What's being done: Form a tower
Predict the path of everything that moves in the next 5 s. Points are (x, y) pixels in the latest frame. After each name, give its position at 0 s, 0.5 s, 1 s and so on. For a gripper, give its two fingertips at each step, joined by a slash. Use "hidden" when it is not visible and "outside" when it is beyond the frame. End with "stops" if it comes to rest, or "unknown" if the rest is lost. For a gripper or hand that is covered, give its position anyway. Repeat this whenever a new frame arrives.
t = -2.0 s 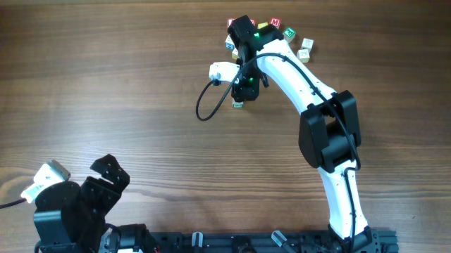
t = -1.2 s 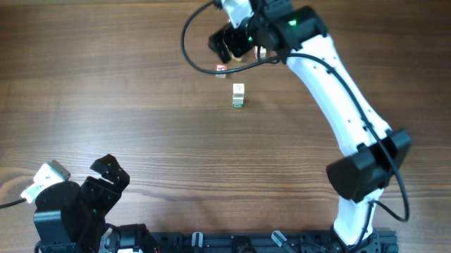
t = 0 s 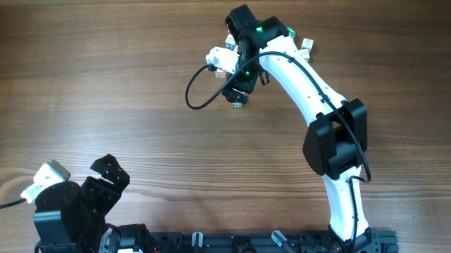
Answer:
right gripper: (240, 74)/(231, 99) (240, 78)/(232, 105) (240, 82)/(236, 101) (240, 82)/(237, 104) (240, 83)/(237, 102) (240, 84)/(238, 101) (240, 85)/(238, 99) (240, 86)/(238, 98) (240, 84)/(238, 101) (240, 82)/(238, 105) (240, 82)/(238, 108)

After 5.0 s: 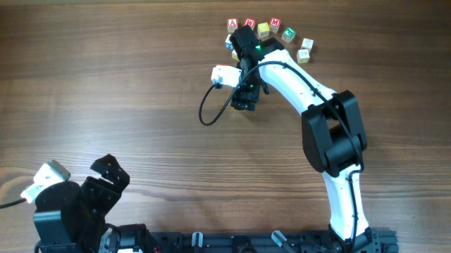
right gripper: (240, 82)/(238, 108) (240, 83)/(238, 107) (240, 85)/(238, 105) (240, 84)/(239, 109) (240, 82)/(237, 106) (240, 82)/(236, 106) (240, 86)/(237, 102) (240, 86)/(237, 100) (240, 81)/(234, 106) (224, 39)/(242, 47) (222, 55)/(259, 78)

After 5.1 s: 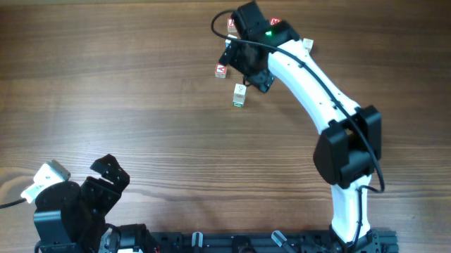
right gripper: (223, 61)/(264, 89) (217, 80)/(255, 104) (221, 85)/(260, 103) (222, 87)/(258, 101) (225, 90)/(252, 100) (228, 93)/(246, 99) (231, 93)/(248, 97) (234, 92)/(251, 95) (234, 92)/(256, 95) (229, 93)/(261, 96) (225, 92)/(263, 96)

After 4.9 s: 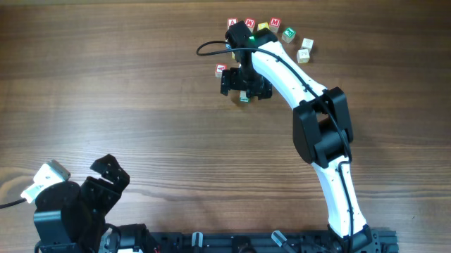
right gripper: (225, 93)/(263, 97) (226, 87)/(262, 91) (228, 88)/(258, 91) (228, 88)/(257, 91) (231, 87)/(259, 90) (235, 88)/(255, 90) stops

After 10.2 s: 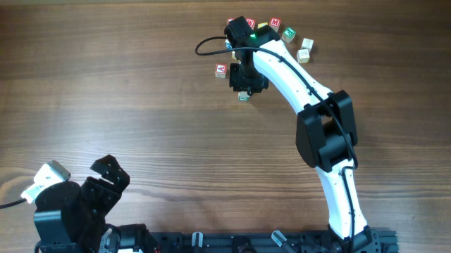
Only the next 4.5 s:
right gripper: (236, 89)/(253, 91) (230, 89)/(259, 90) (250, 71)/(277, 74) (277, 55)/(302, 60) (329, 52)/(351, 59) (373, 51)/(393, 66) (390, 76)/(422, 91) (378, 111)/(424, 117) (357, 119)/(397, 126) (345, 124)/(381, 131)

